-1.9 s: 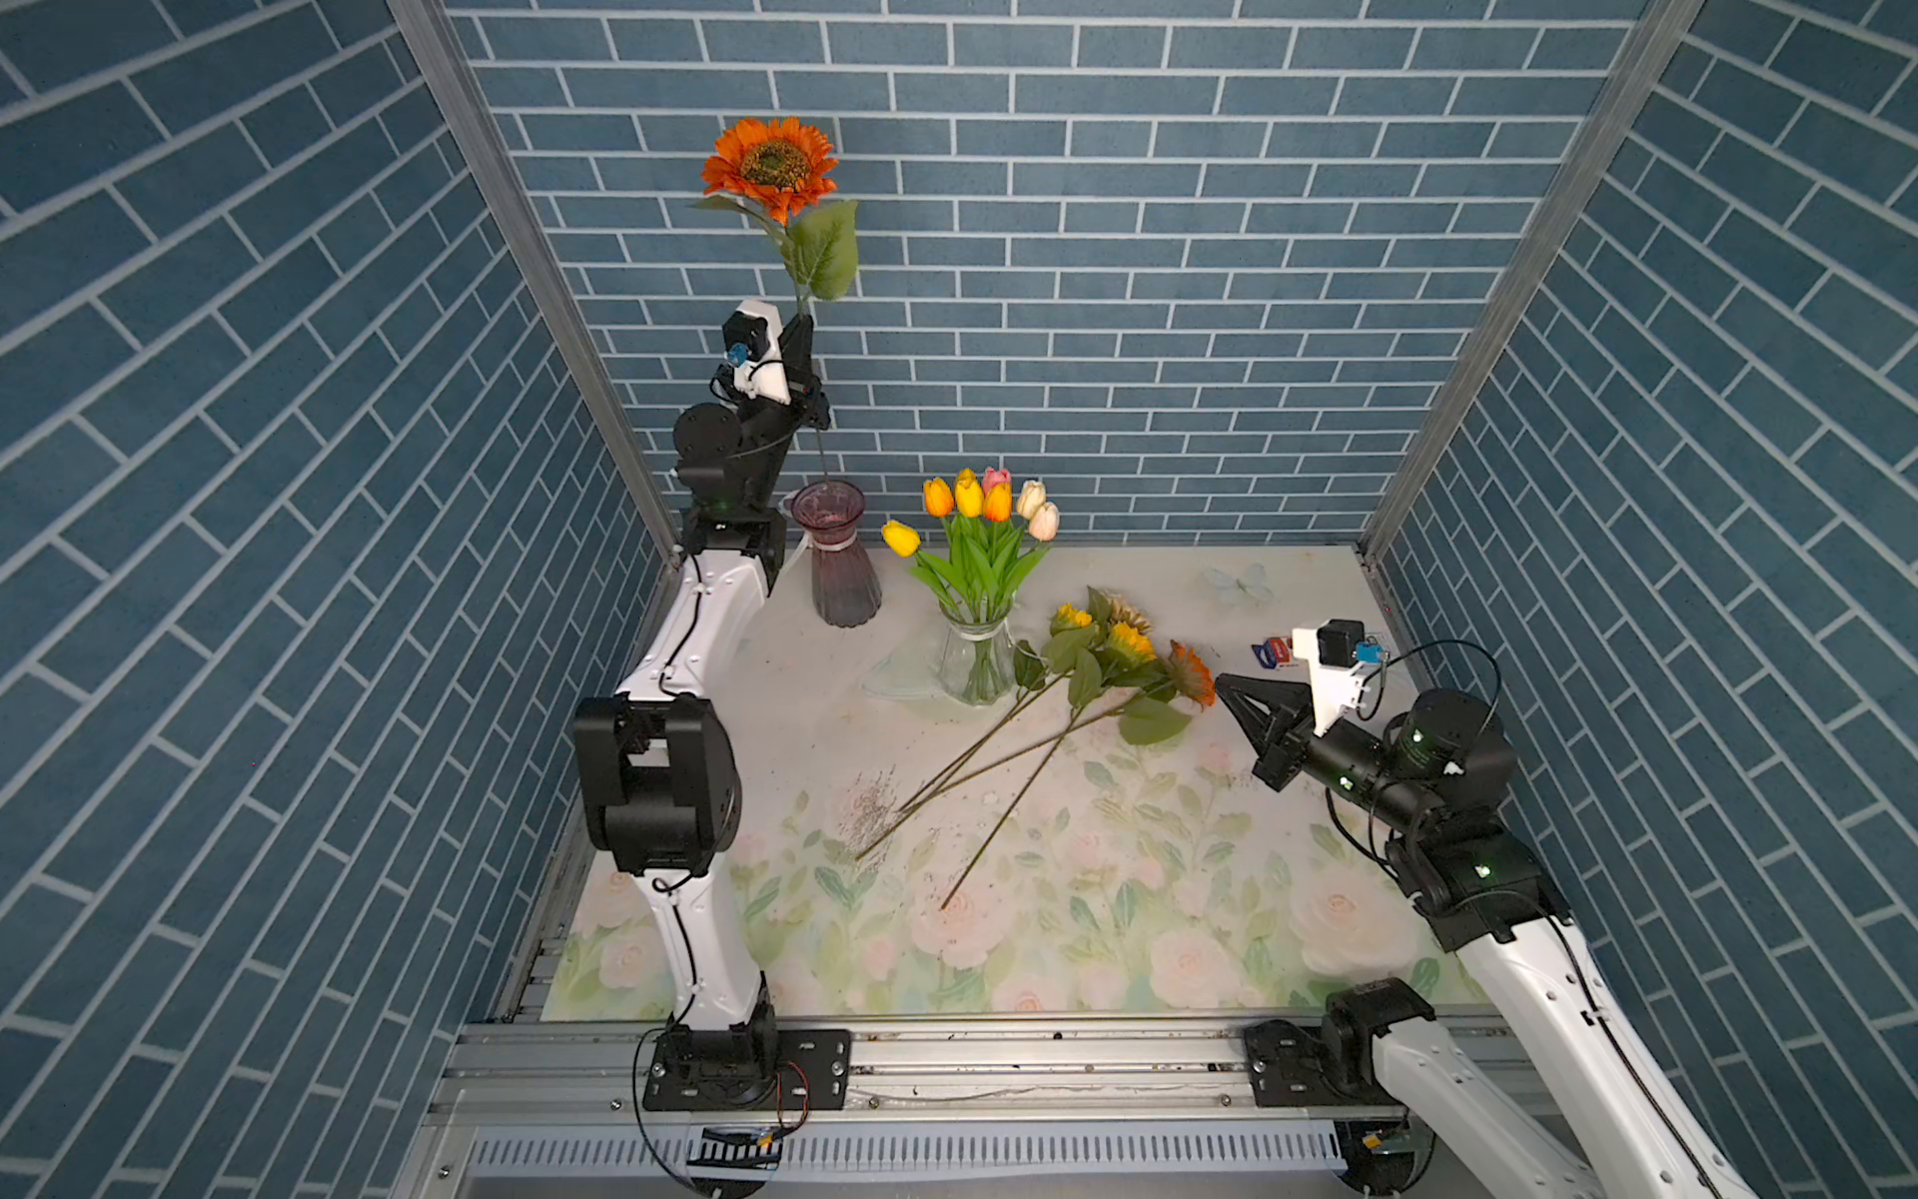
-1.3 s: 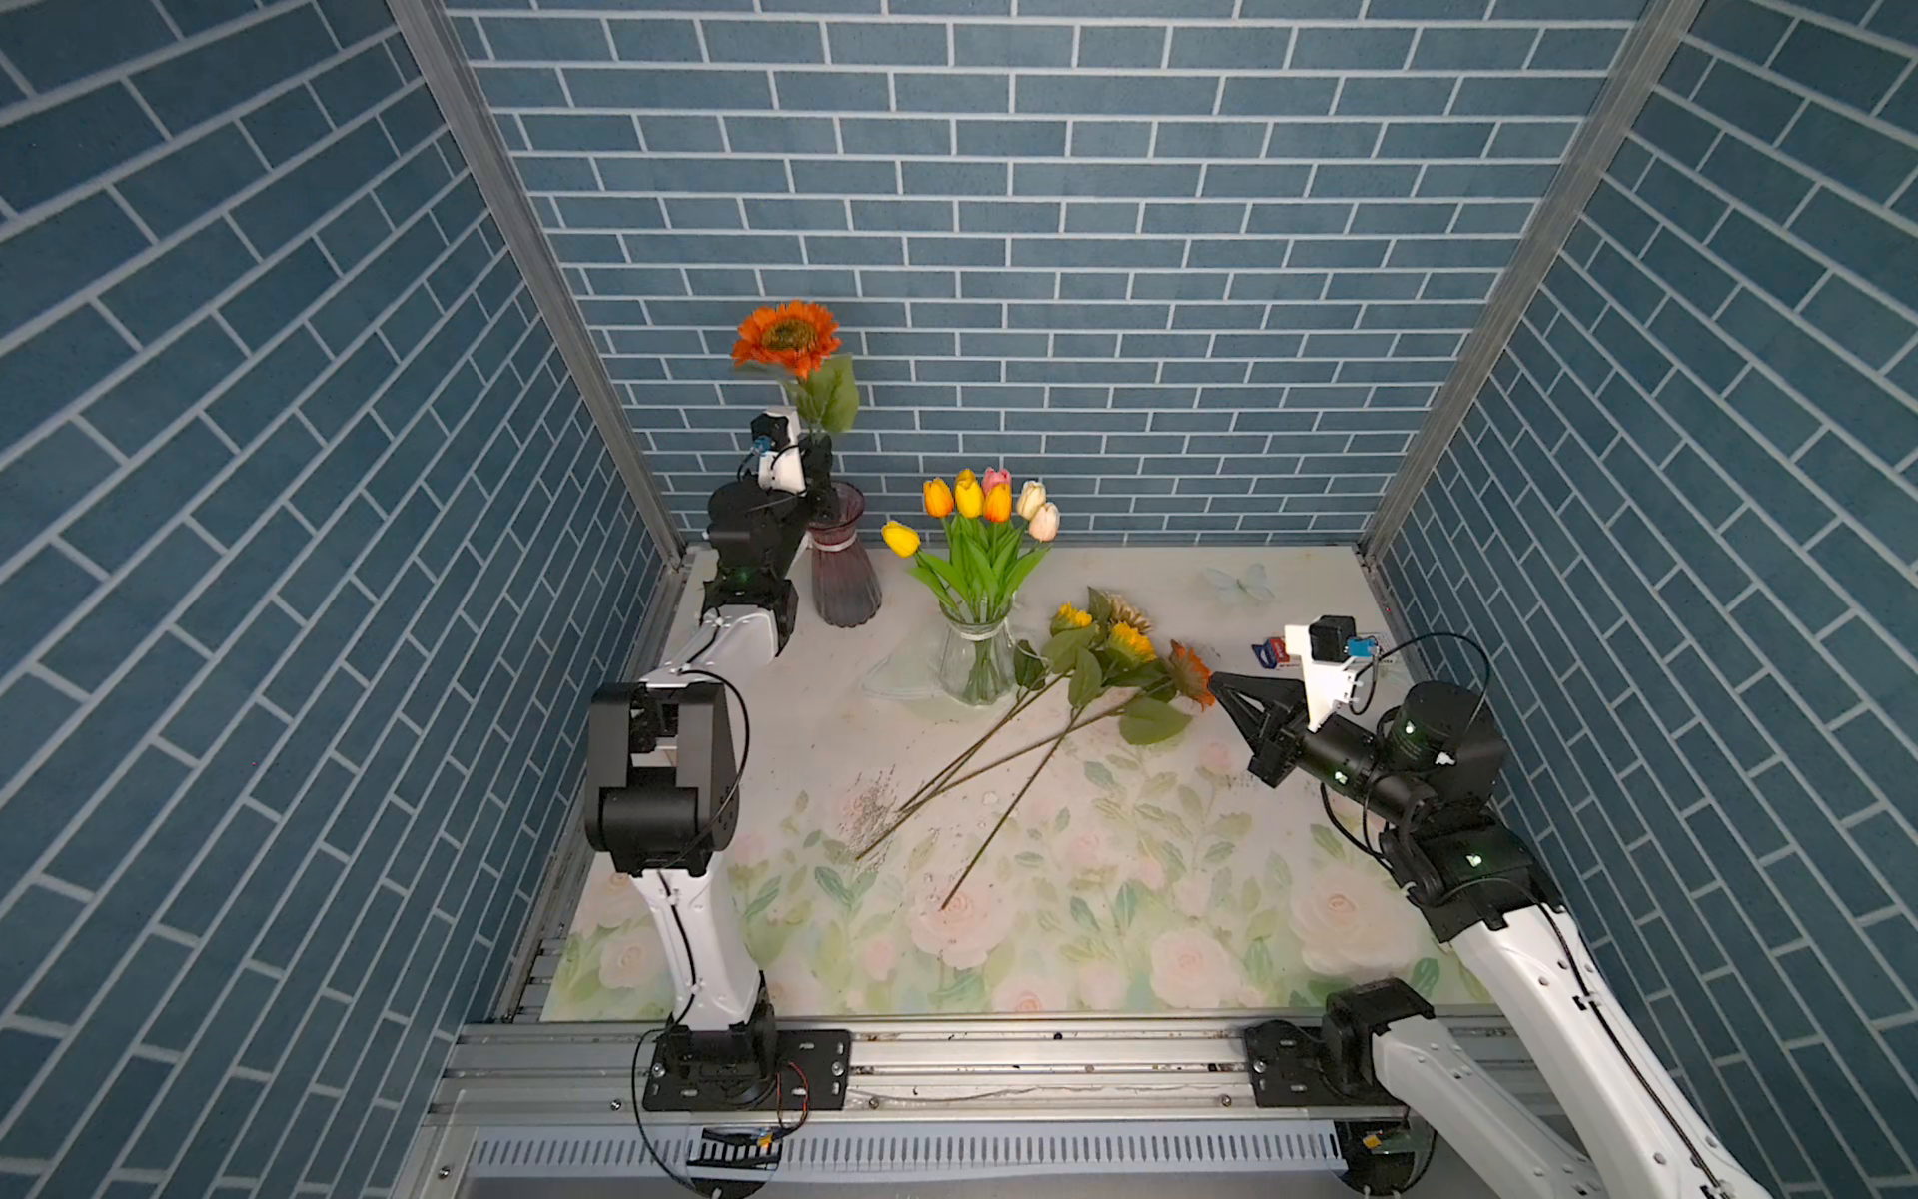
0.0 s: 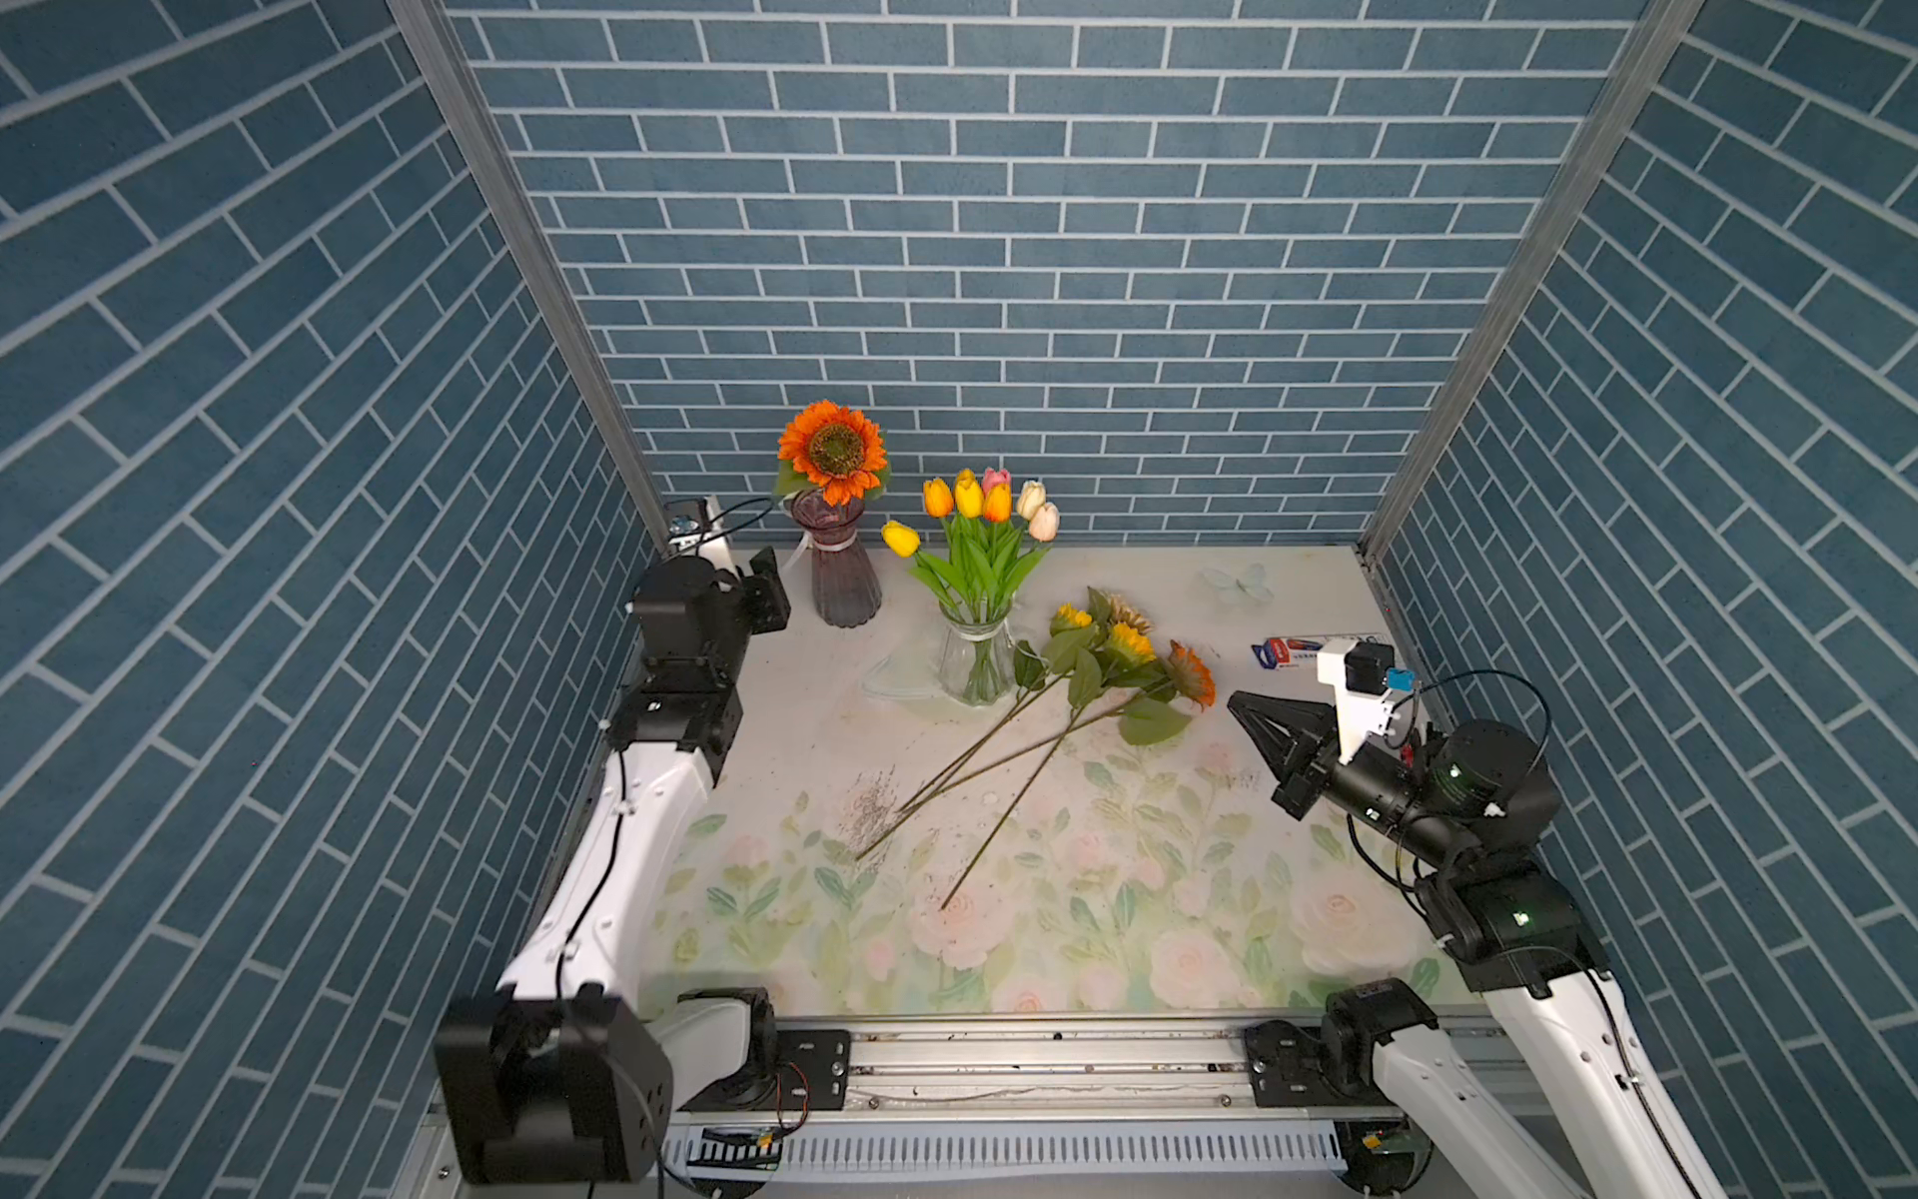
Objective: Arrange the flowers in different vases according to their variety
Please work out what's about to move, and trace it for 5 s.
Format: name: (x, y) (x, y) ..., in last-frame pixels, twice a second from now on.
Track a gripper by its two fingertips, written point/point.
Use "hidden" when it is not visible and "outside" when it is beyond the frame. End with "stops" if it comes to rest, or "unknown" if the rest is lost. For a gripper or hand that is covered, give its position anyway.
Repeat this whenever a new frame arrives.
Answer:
left gripper: (728, 549)/(770, 546) (869, 634)/(907, 644) (1010, 719)/(1043, 743) (1093, 739)/(1118, 763) (1128, 724)/(1150, 751) (1106, 703)/(1123, 730) (1098, 702)/(1111, 729) stops
right gripper: (1226, 704)/(1232, 692) (1244, 703)/(1250, 692) (1262, 701)/(1268, 692) (1280, 699)/(1286, 690) (1287, 698)/(1293, 689) (1291, 701)/(1297, 692) (1276, 701)/(1282, 692) (1262, 701)/(1268, 692) stops

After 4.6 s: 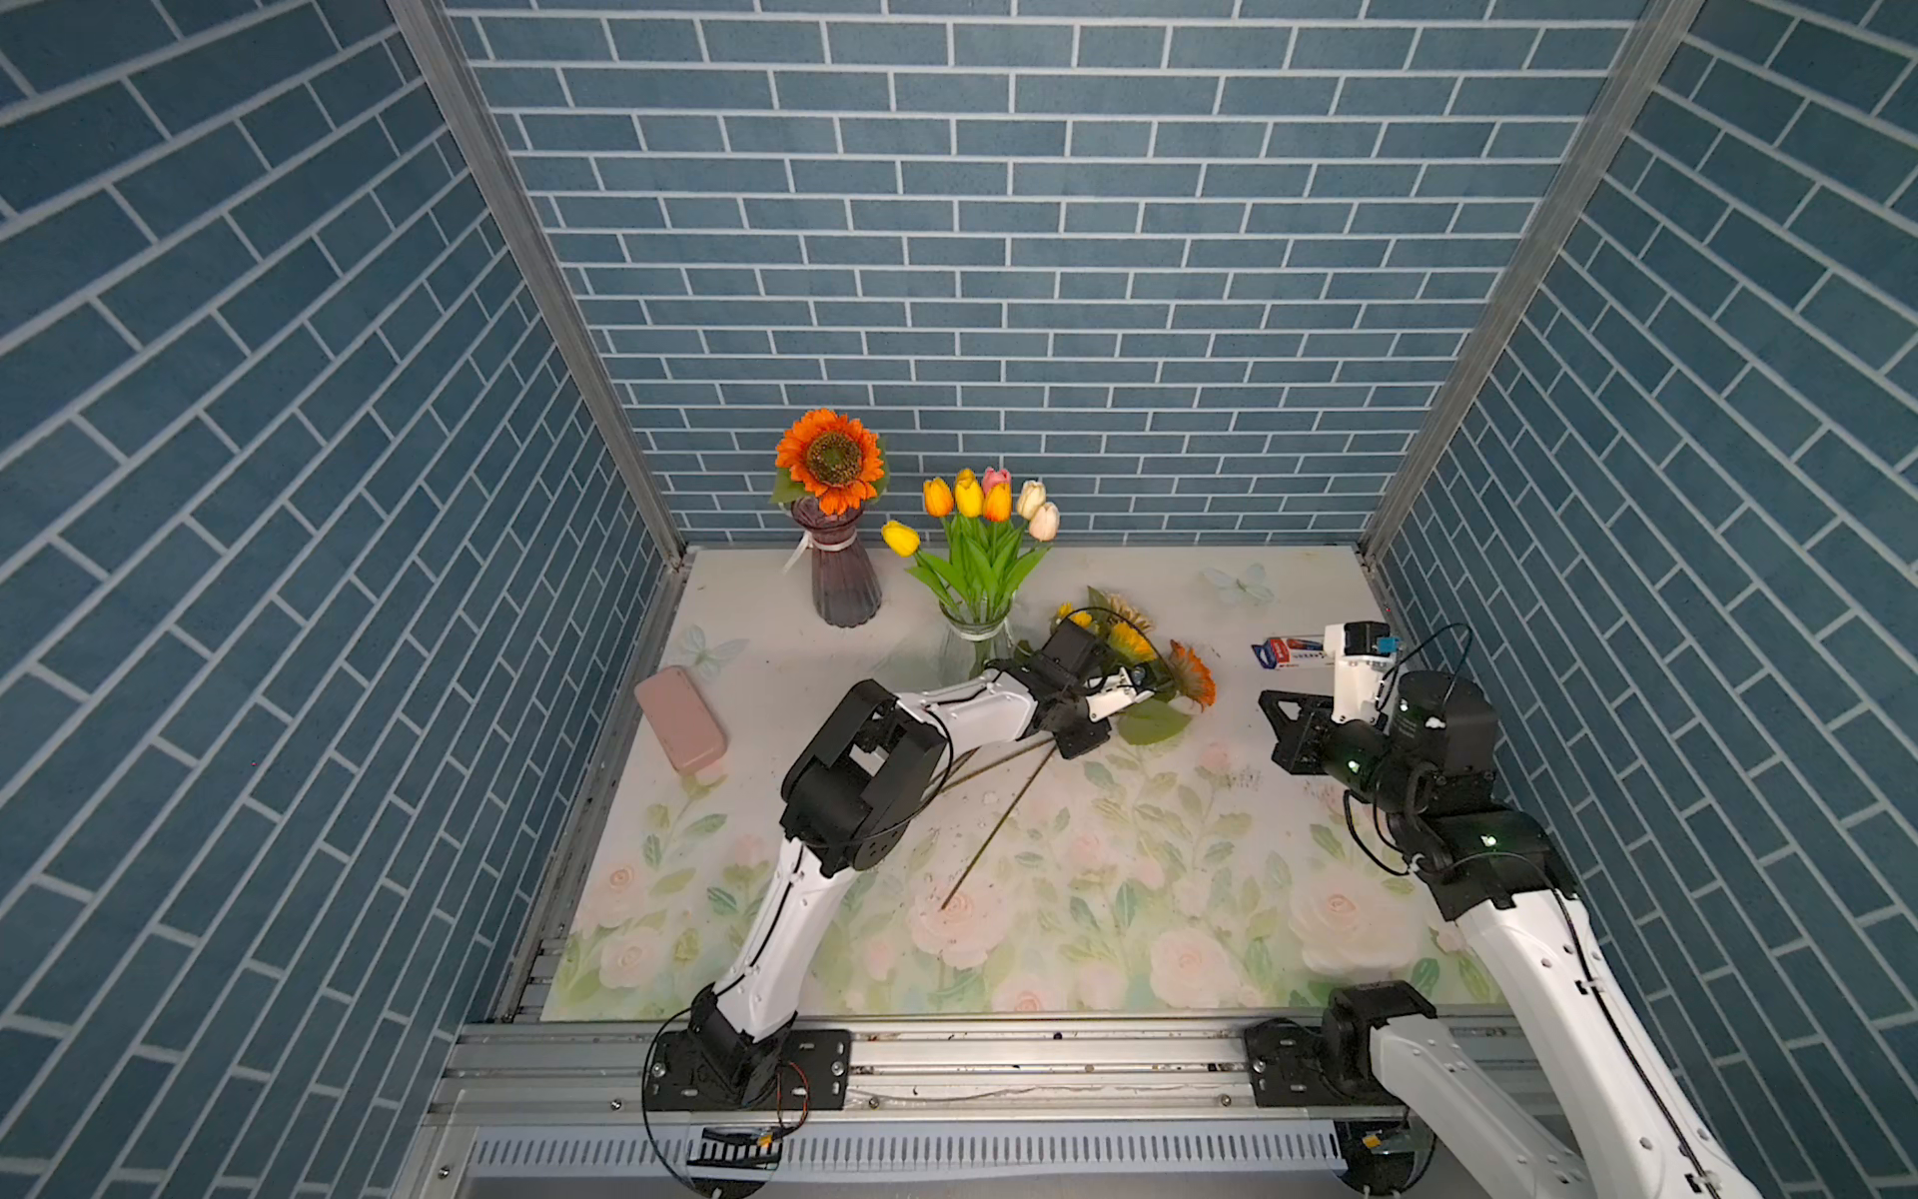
orange sunflower: (1103, 716) (1109, 719) (1163, 692) (1118, 608) (856, 446) (702, 321) (625, 249) (652, 267) (709, 337) (743, 429) (740, 480)
left gripper: (1088, 710)/(1100, 728) (1094, 716)/(1097, 725) (1142, 689)/(1145, 698) (1085, 623)/(1091, 632) (833, 516)/(841, 520) (705, 385)/(714, 386) (652, 297)/(661, 297) (685, 305)/(693, 305) (732, 360)/(741, 359) (755, 435)/(764, 432) (779, 492)/(788, 489)
right gripper: (1256, 698)/(1262, 689) (1256, 698)/(1262, 689) (1265, 701)/(1271, 692) (1268, 698)/(1274, 689) (1258, 698)/(1264, 689) (1252, 698)/(1258, 689) (1245, 698)/(1251, 689) (1234, 696)/(1240, 687) (1225, 686)/(1231, 677) (1217, 671)/(1223, 662) (1217, 671)/(1223, 662)

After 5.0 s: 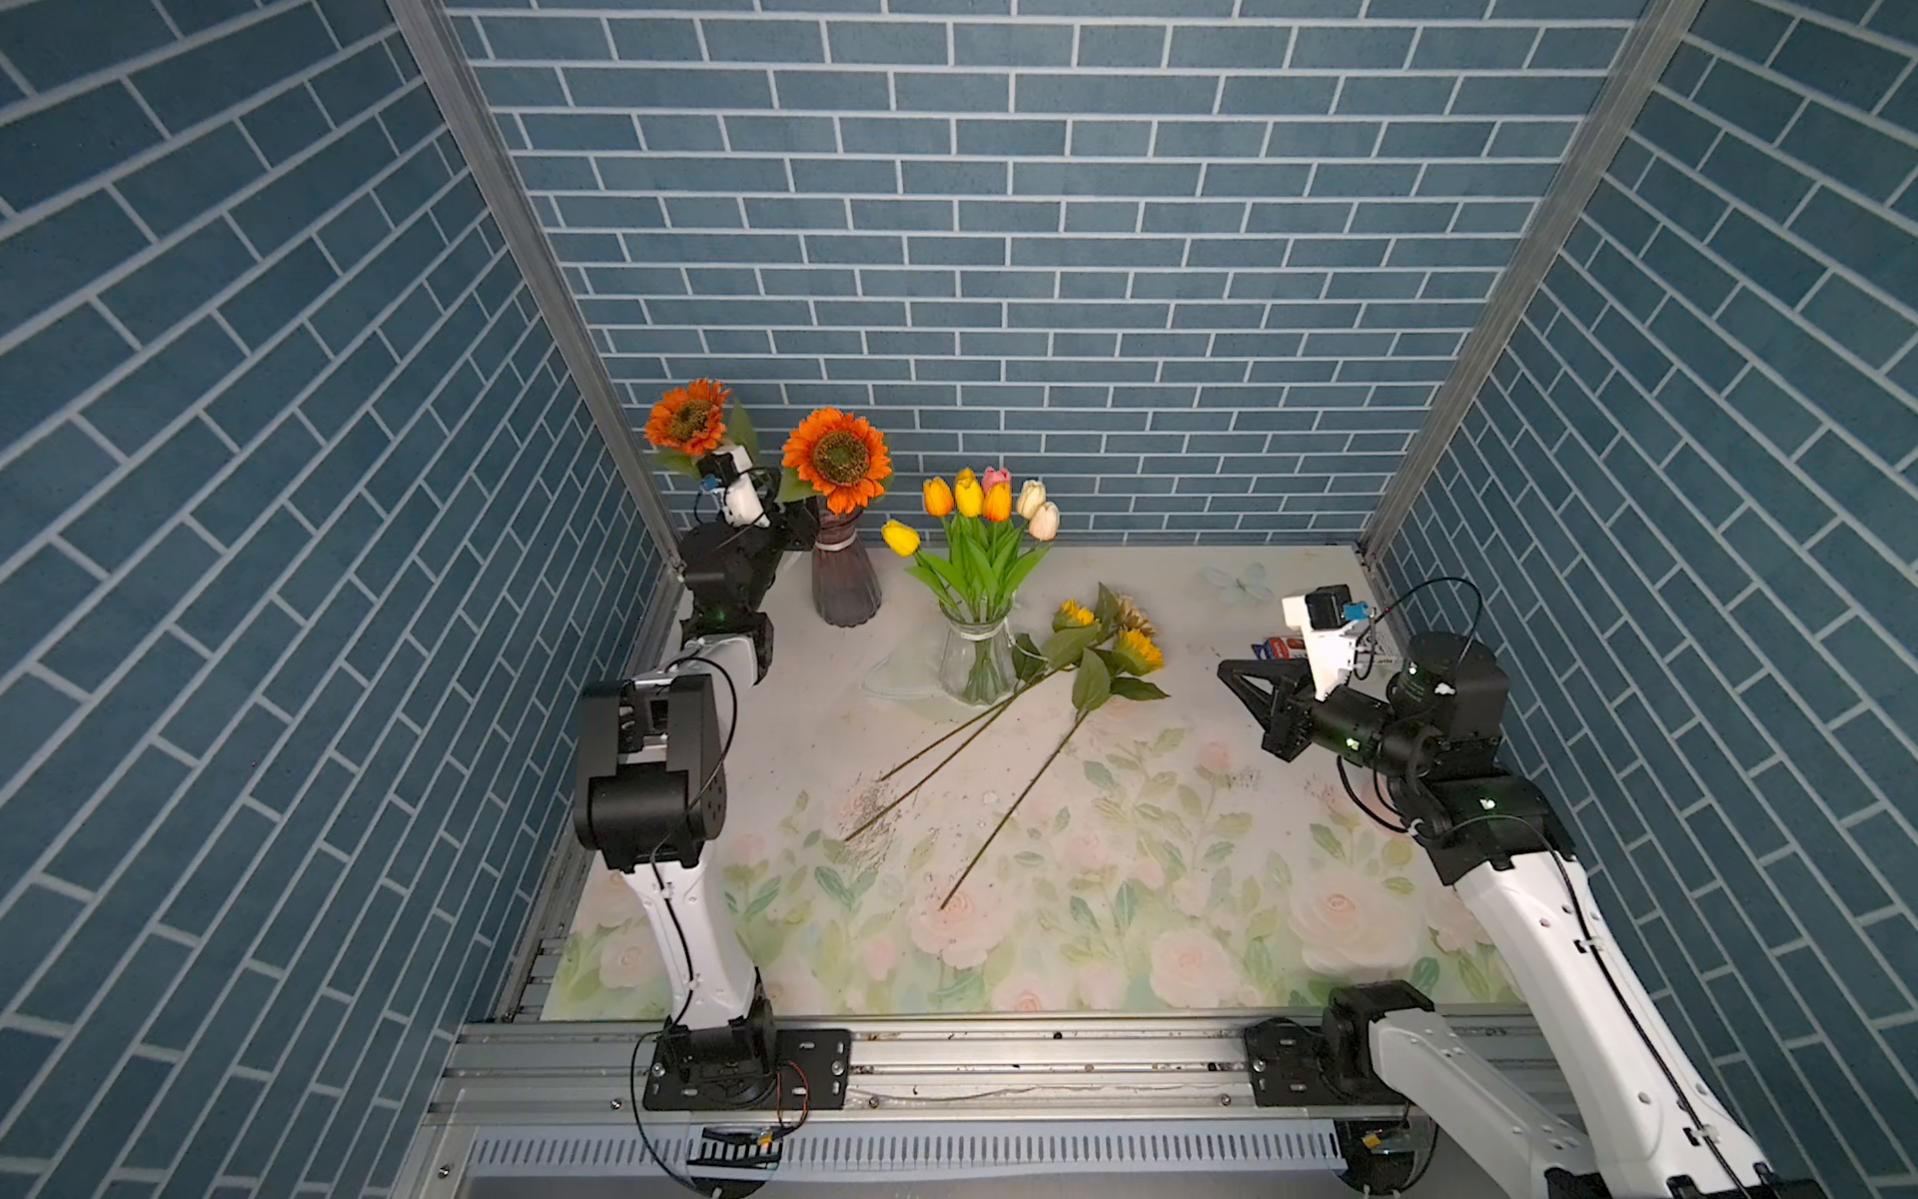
large yellow sunflower: (1076, 728) (1076, 728) (1076, 728) (1076, 728) (1076, 728) (1076, 728) (1075, 728) (1074, 728) (1038, 674) (979, 585) (920, 495)
left gripper: (779, 492)/(788, 489) (785, 513)/(806, 507) (797, 560)/(839, 561) (834, 647)/(876, 653) (1001, 717)/(1031, 738) (1044, 721)/(1074, 742) (1064, 721)/(1087, 737) (1071, 718)/(1081, 727) (1030, 673)/(1037, 678) (959, 600)/(967, 604) (888, 527)/(897, 530)

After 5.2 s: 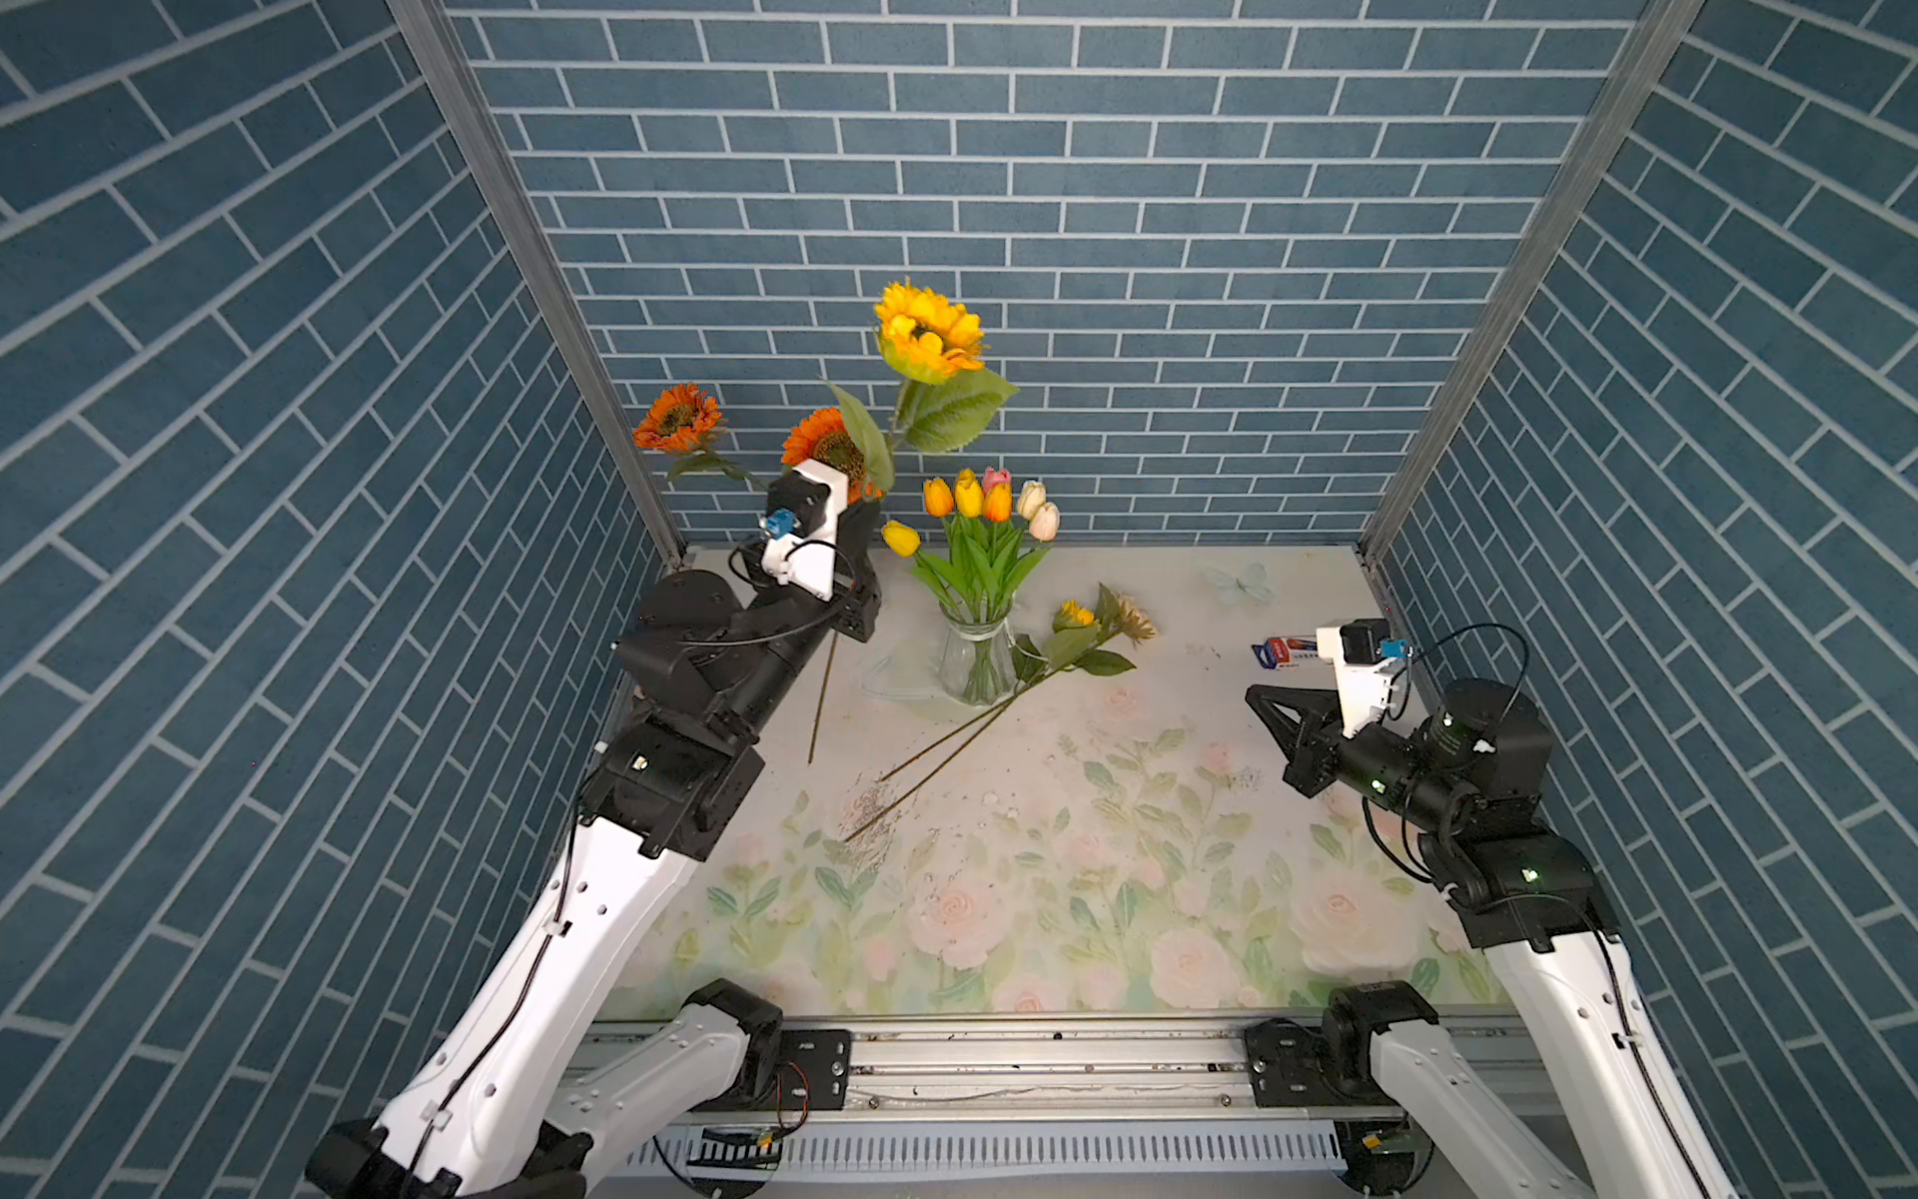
orange sunflower: (836, 492) (836, 492) (836, 492) (836, 492) (836, 492) (836, 492) (839, 492) (845, 498) (843, 508) (831, 521) (826, 532)
orange sunflower: (734, 483) (734, 483) (734, 483) (734, 483) (734, 483) (734, 483) (734, 483) (734, 489) (740, 501) (746, 519) (743, 532)
large yellow sunflower: (896, 459) (771, 347) (674, 290) (665, 262) (698, 270) (744, 282) (774, 308) (804, 370) (816, 418) stops
left gripper: (860, 498)/(869, 501) (764, 408)/(773, 410) (690, 349)/(699, 349) (686, 304)/(694, 304) (711, 303)/(720, 303) (749, 310)/(758, 310) (774, 327)/(783, 327) (800, 383)/(809, 383) (809, 430)/(818, 430) (809, 438)/(819, 438) (808, 444)/(824, 445)
right gripper: (1244, 695)/(1250, 686) (1239, 691)/(1245, 682) (1230, 686)/(1236, 677) (1220, 683)/(1226, 674) (1210, 678)/(1216, 669) (1204, 673)/(1209, 664) stops

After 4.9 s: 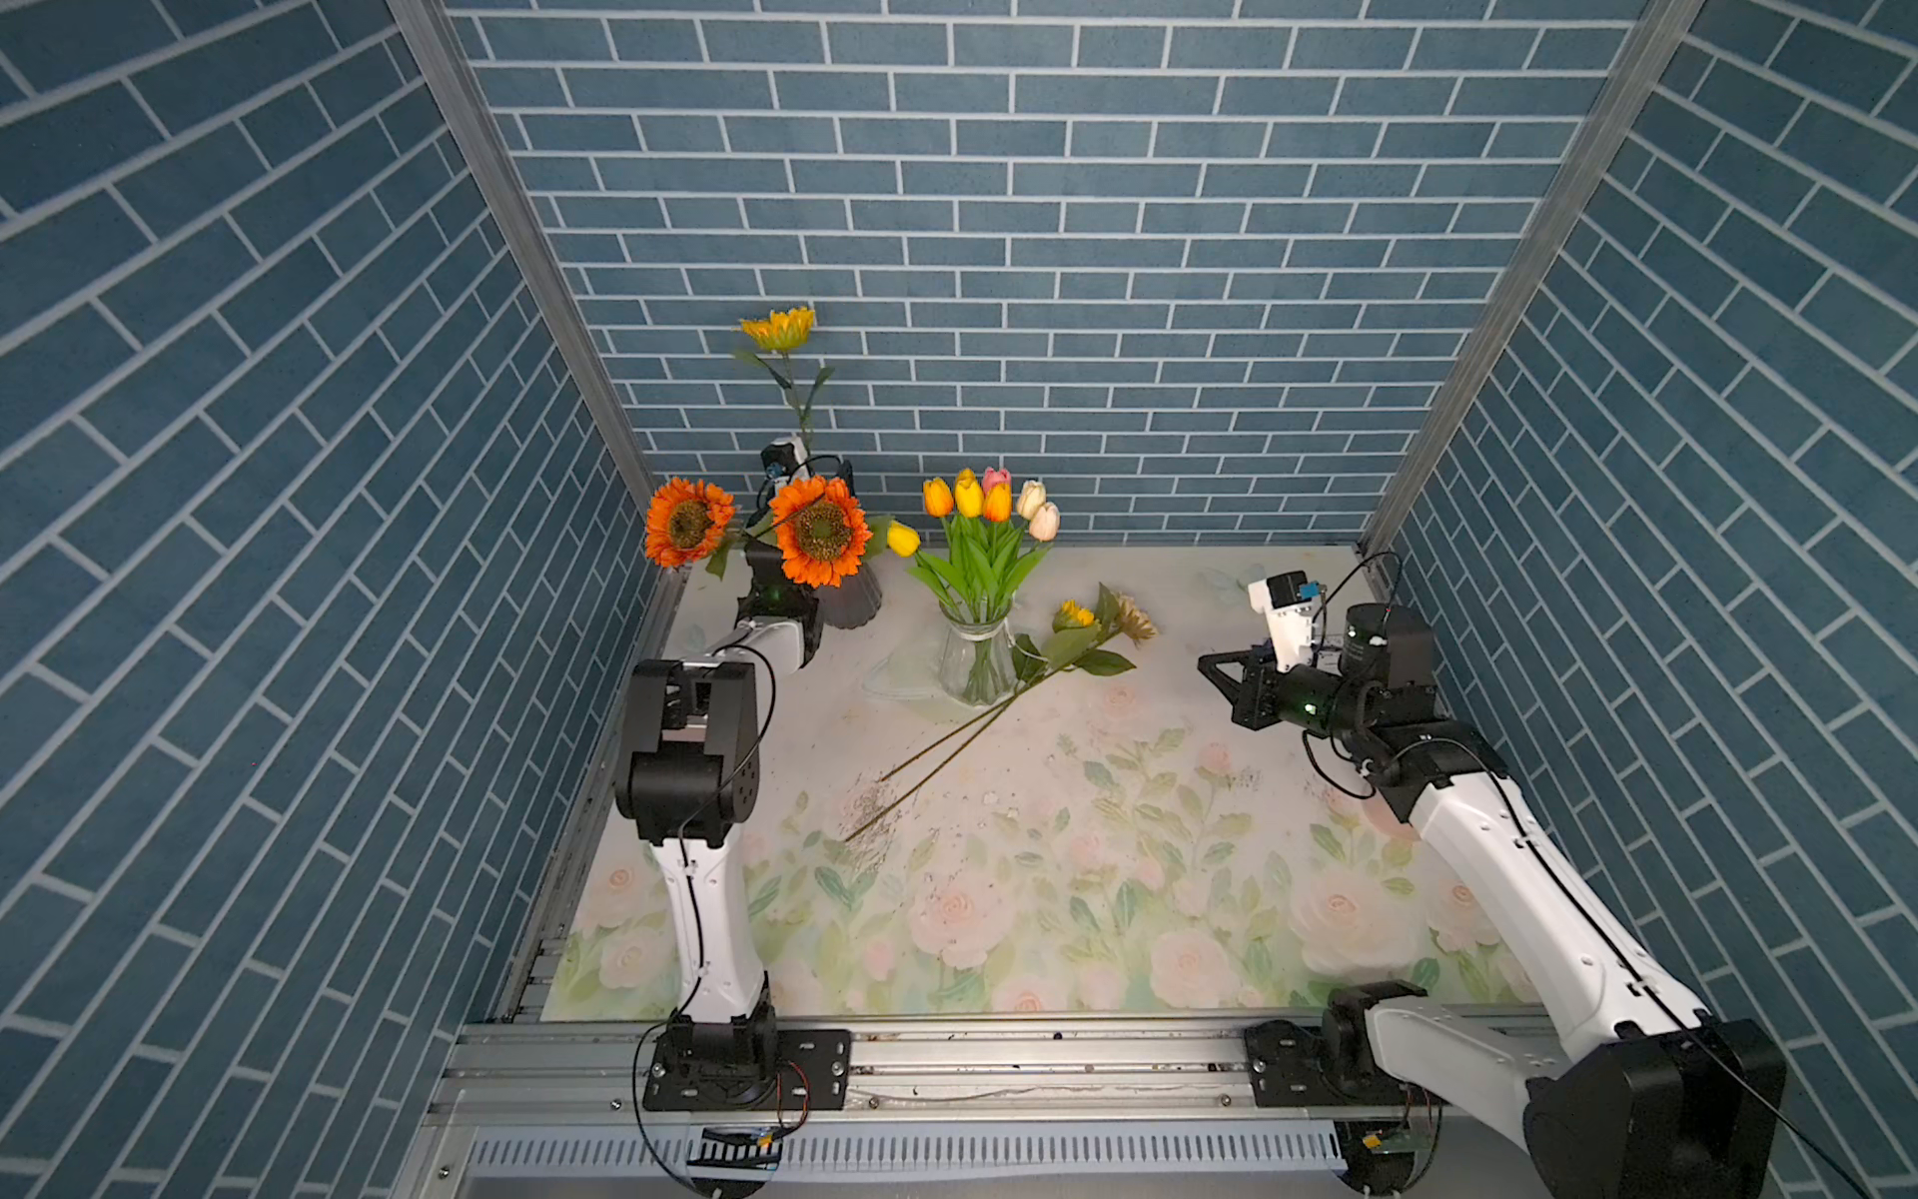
orange sunflower: (821, 543) (845, 492) (848, 489) (850, 486) (851, 486) (837, 493) stops
orange sunflower: (740, 543) (755, 489) stops
large yellow sunflower: (803, 426) (842, 414) stops
left gripper: (809, 456)/(821, 456) (803, 399)/(836, 402) (803, 358)/(847, 359) (803, 317)/(858, 317) (798, 302)/(860, 299) (752, 235)/(834, 237) (793, 352)/(866, 361) (879, 531)/(933, 549) (1011, 723)/(1044, 752) (1004, 755)/(1037, 779) (1007, 725)/(1040, 746)
right gripper: (1196, 665)/(1202, 656) (1196, 665)/(1202, 656) (1194, 665)/(1200, 656) (1193, 665)/(1199, 656) (1193, 665)/(1199, 656) (1190, 665)/(1196, 656) (1209, 664)/(1215, 655) (1230, 664)/(1236, 655) stops

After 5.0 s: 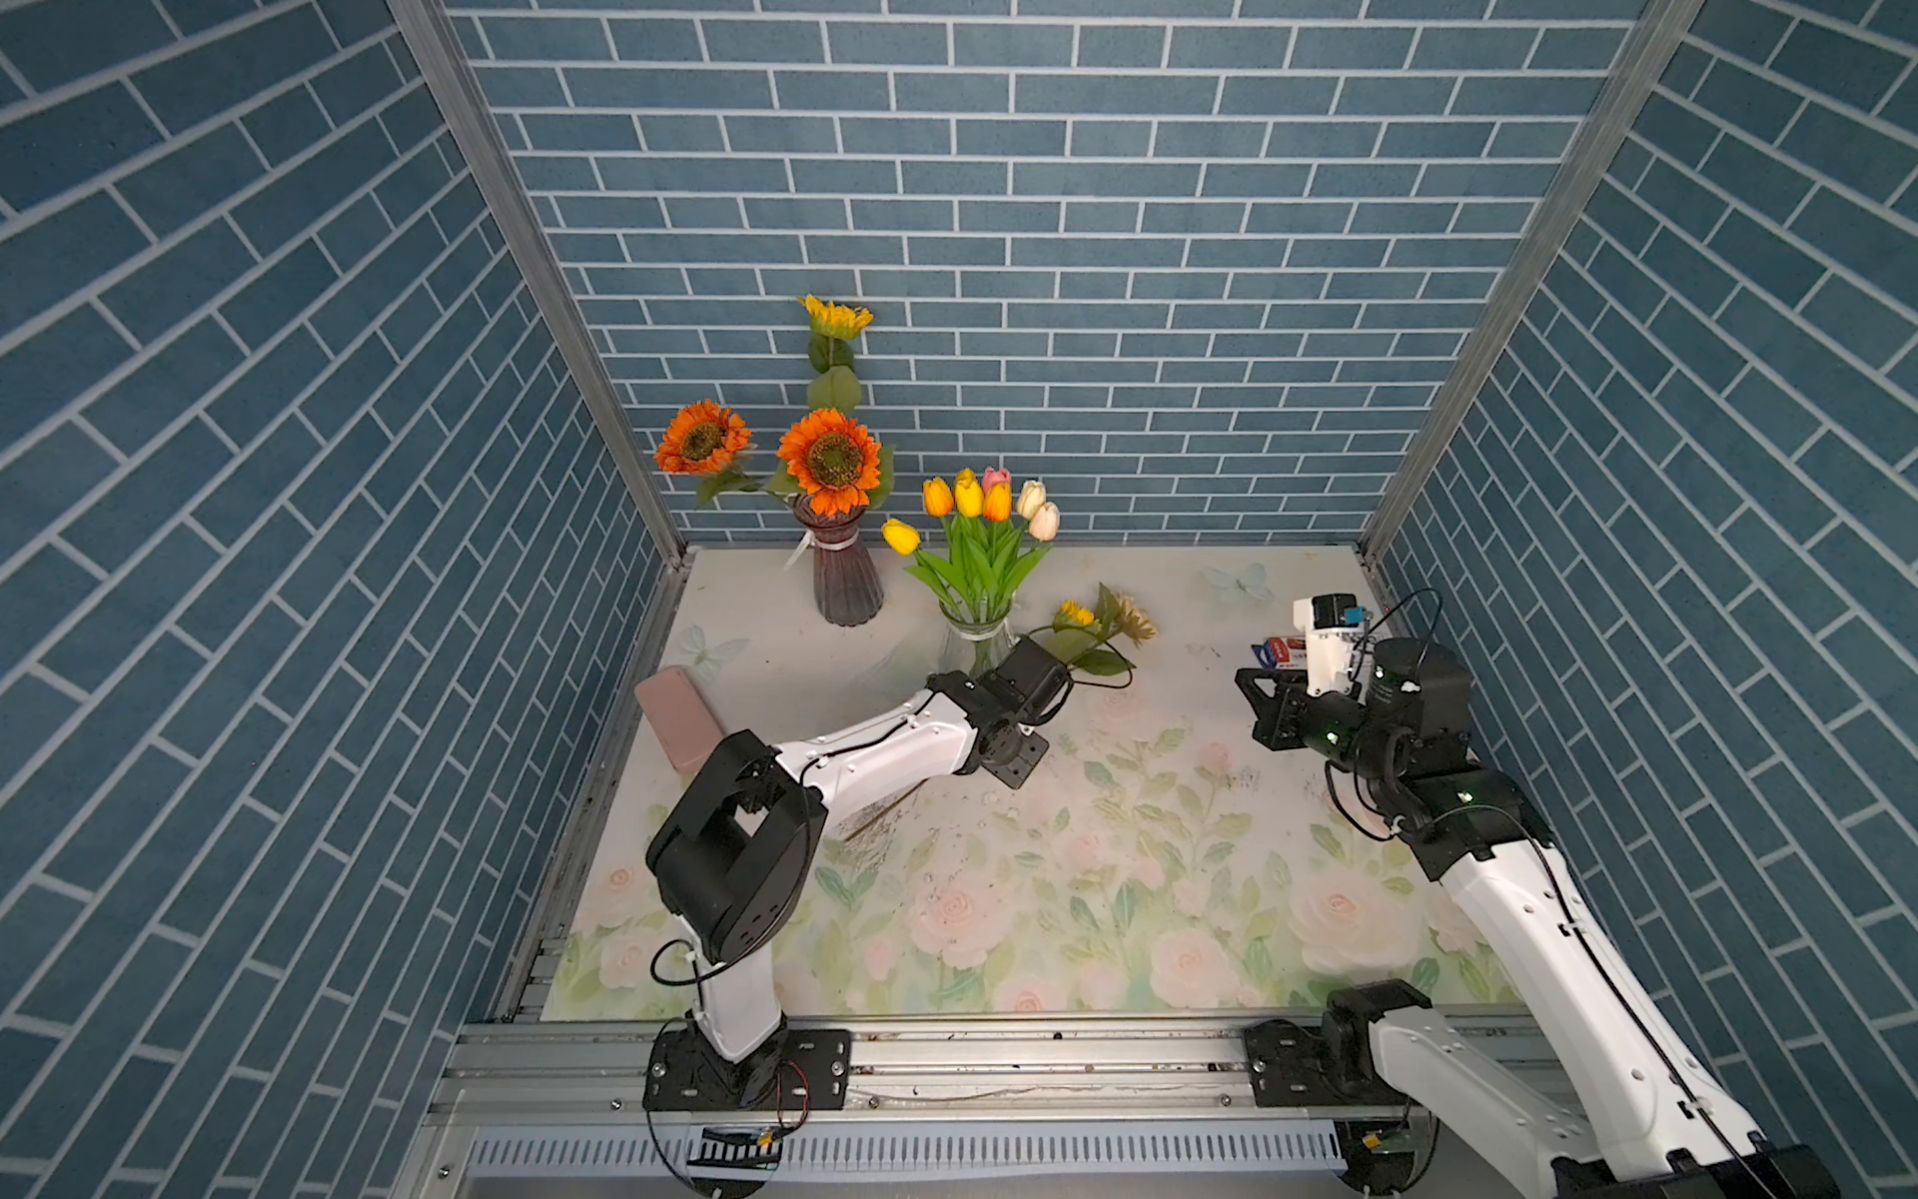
small yellow sunflower: (1010, 686) (1010, 686) (1010, 686) (1010, 686) (1010, 686) (1011, 686) (1017, 688) (1025, 692) (1032, 694) (1048, 688) (1070, 659)
left gripper: (1007, 725)/(1040, 746) (997, 706)/(1029, 728) (1001, 698)/(1031, 722) (1000, 695)/(1030, 719) (998, 687)/(1027, 711) (1004, 683)/(1027, 705) (1018, 684)/(1033, 700) (1033, 686)/(1039, 695) (1041, 686)/(1047, 695) (1056, 679)/(1062, 688) (1073, 650)/(1079, 659)

